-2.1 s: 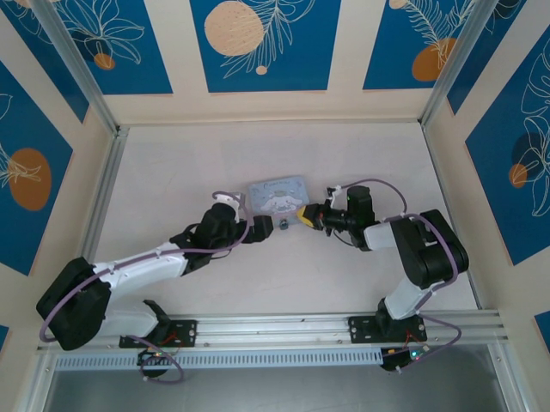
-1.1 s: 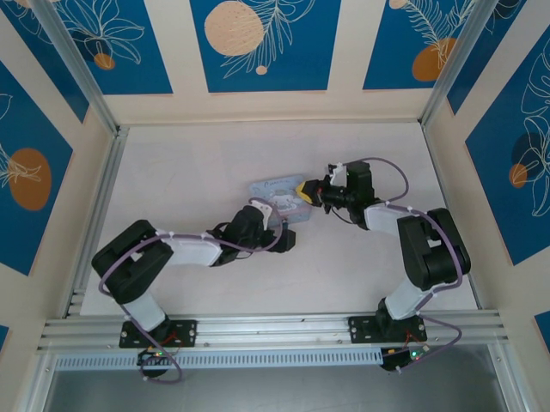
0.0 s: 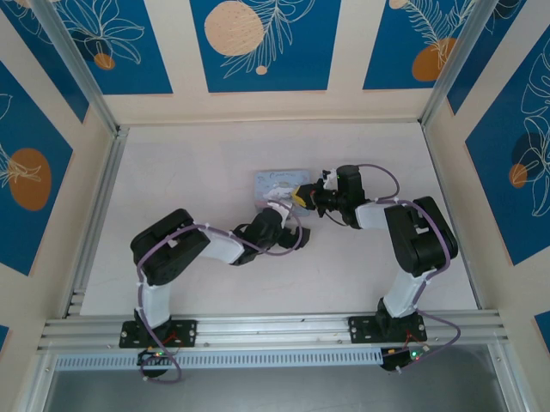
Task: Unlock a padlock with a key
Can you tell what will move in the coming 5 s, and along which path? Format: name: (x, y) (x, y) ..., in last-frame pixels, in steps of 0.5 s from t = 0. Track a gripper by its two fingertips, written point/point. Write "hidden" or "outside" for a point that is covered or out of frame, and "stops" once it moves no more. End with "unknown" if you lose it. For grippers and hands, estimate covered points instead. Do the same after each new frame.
light blue cartoon tin box: (283, 194) (284, 192) (284, 191) (284, 190) (286, 187) stops
robot's left gripper: (283, 217)/(307, 226) (292, 215)/(316, 221) (287, 212)/(311, 216) (274, 210)/(299, 214) (278, 206)/(303, 212) (284, 203)/(307, 205) (284, 203)/(302, 202) (282, 205)/(297, 203) (285, 205)/(295, 204) stops

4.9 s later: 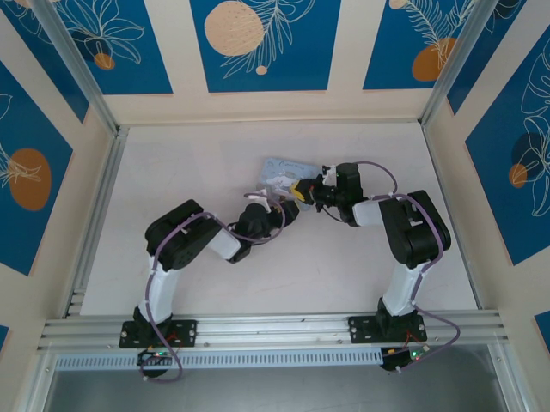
small silver key: hidden hidden hidden hidden hidden hidden hidden hidden (302, 227) (299, 223) (296, 211)
robot's left gripper: (287, 205)/(298, 202) (287, 207)/(298, 203) (286, 206)/(294, 203) (287, 206)/(290, 205) (285, 204)/(292, 202) (287, 203)/(291, 202) (288, 203)/(290, 202) (284, 205)/(286, 204) (279, 204)/(280, 203) (278, 194)/(279, 193) (280, 189)/(281, 188)
robot's right gripper: (294, 186)/(294, 186) (294, 186)/(294, 186) (294, 186)/(294, 186) (293, 186)/(293, 186) (293, 186)/(293, 186) (293, 185)/(293, 186) (295, 184)/(295, 185) (306, 185)/(307, 185) (308, 224)/(308, 224) (304, 219)/(304, 219) (302, 208)/(302, 208)

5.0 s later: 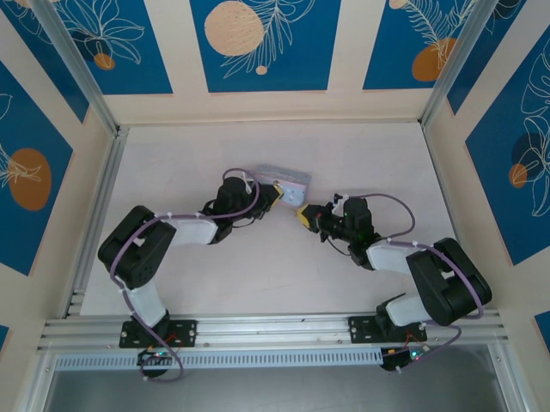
small silver key: (296, 211) (296, 203) (294, 197) (294, 197) (293, 197) stops
robot's right gripper: (302, 208)/(302, 208) (302, 200)/(302, 201) (302, 195)/(302, 196) (301, 196)/(301, 196) (301, 193)/(301, 193) (300, 192)/(300, 193) (296, 192)/(296, 193) stops

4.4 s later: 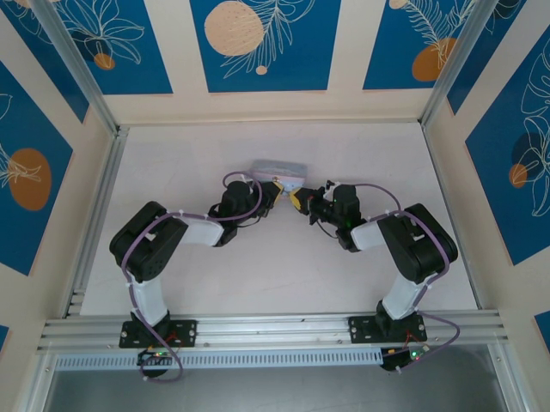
light blue cartoon tin box: (278, 179) (279, 180) (280, 181) (280, 181) (279, 180) (274, 178) (284, 182) (290, 186) (294, 187) (299, 189) (299, 188)
small blue padlock: (278, 184) (280, 185) (282, 187) (282, 186) (280, 184) (277, 186) (284, 195) (288, 201) (290, 204) stops
small silver key: (288, 193) (290, 194) (291, 195) (290, 194) (285, 193) (282, 193) (291, 201) (292, 209) hidden hidden hidden
robot's left gripper: (282, 186)/(282, 185) (282, 186)/(283, 185) (284, 188)/(285, 187) (284, 188)/(285, 187) (283, 187)/(284, 186) (279, 186)/(279, 185) (288, 196)/(288, 195) (290, 201)/(290, 200) (291, 208)/(292, 207) stops
robot's right gripper: (294, 191)/(294, 191) (294, 191)/(294, 191) (298, 191)/(298, 192) (295, 191)/(295, 192) (292, 190)/(292, 191) (287, 189)/(287, 190) (294, 195)/(296, 208) (301, 201)/(311, 210) (304, 213)/(314, 213) (299, 219)/(309, 216) (301, 216)/(308, 214)

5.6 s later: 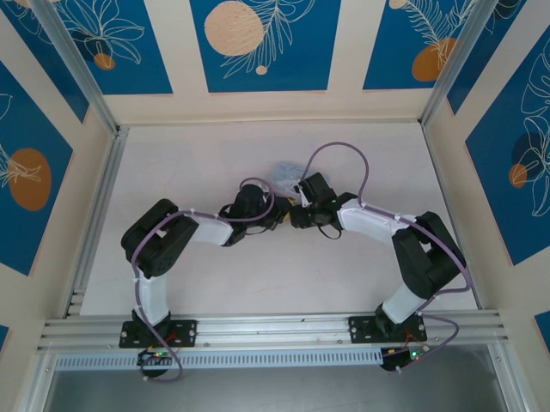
light blue cartoon tin box: (298, 187) (295, 191) (292, 192) (290, 185) (289, 182) (289, 182) (289, 182) (289, 184) (289, 185) (285, 184) (281, 182)
small blue padlock: (291, 203) (289, 211) (287, 217) (288, 212) (288, 209) hidden hidden (290, 212) (288, 211) (283, 210) (279, 210)
small silver key: hidden (294, 229) (292, 228) (290, 221) (289, 217) (288, 218) (286, 218) (288, 222) (286, 219) (283, 218) (279, 218)
robot's left gripper: (295, 205)/(296, 204) (292, 213)/(292, 212) (280, 226)/(288, 219) (264, 217)/(281, 205) (250, 186)/(272, 175) (246, 187)/(269, 176) (247, 188)/(268, 177) (246, 180)/(269, 171) (241, 189)/(267, 183) stops
robot's right gripper: (298, 215)/(307, 214) (299, 216)/(312, 218) (295, 217)/(307, 222) (304, 191)/(315, 198) (297, 208)/(306, 213) (287, 209)/(296, 212) (287, 209)/(294, 211) (293, 212)/(294, 212) (301, 216)/(302, 216) (291, 213)/(295, 216) (285, 214)/(292, 219)

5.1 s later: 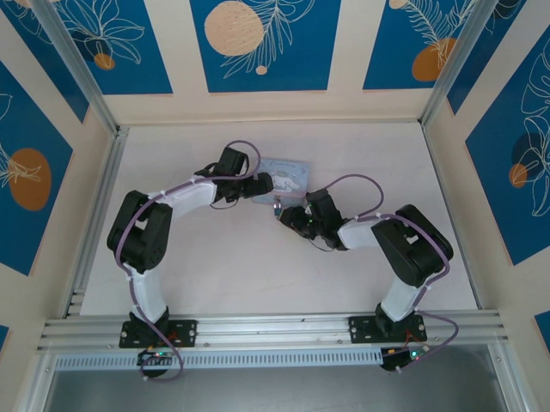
robot's left gripper: (244, 189)/(269, 184) (247, 192)/(272, 186) (259, 194)/(283, 188) (252, 168)/(278, 164) (242, 174)/(268, 170) (245, 175)/(270, 171) (246, 179)/(271, 175) (247, 182)/(271, 177) (245, 186)/(269, 180) stops
robot's right gripper: (285, 214)/(293, 220) (294, 197)/(302, 204) (307, 184)/(314, 192) (290, 202)/(300, 209) (282, 205)/(290, 210) (277, 201)/(286, 206) (276, 201)/(283, 204) (279, 200)/(280, 201) (286, 205)/(287, 205) (285, 204)/(285, 204) (283, 201)/(283, 201)

